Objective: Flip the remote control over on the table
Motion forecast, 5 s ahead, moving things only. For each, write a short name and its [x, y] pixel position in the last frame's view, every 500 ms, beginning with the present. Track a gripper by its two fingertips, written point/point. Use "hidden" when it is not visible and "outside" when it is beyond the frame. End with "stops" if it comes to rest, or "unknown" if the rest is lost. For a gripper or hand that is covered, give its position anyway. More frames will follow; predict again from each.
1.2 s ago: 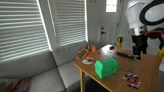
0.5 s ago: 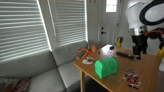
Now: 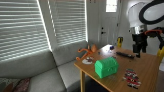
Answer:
gripper: [144, 52]/[139, 57] [135, 49]/[131, 53] [131, 48]/[127, 52] [131, 49]/[126, 52] [128, 50]/[124, 53] [127, 52]/[123, 54] [127, 53]/[124, 54] [126, 54]/[123, 54] [125, 54]/[123, 54] stops

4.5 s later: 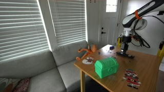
black remote control: [125, 55] [125, 55] [125, 55] [125, 55] [124, 53] [123, 53] [122, 55] [121, 56] stops
gripper: [124, 54]/[122, 54] [124, 54]/[122, 54] [124, 55]/[122, 55] [123, 55]/[122, 55] [122, 53]/[121, 54] [120, 53]/[120, 54] [120, 53]/[118, 55] [119, 53]/[117, 56] [119, 50]/[116, 54] [123, 46]/[119, 49] [127, 42]/[124, 45]

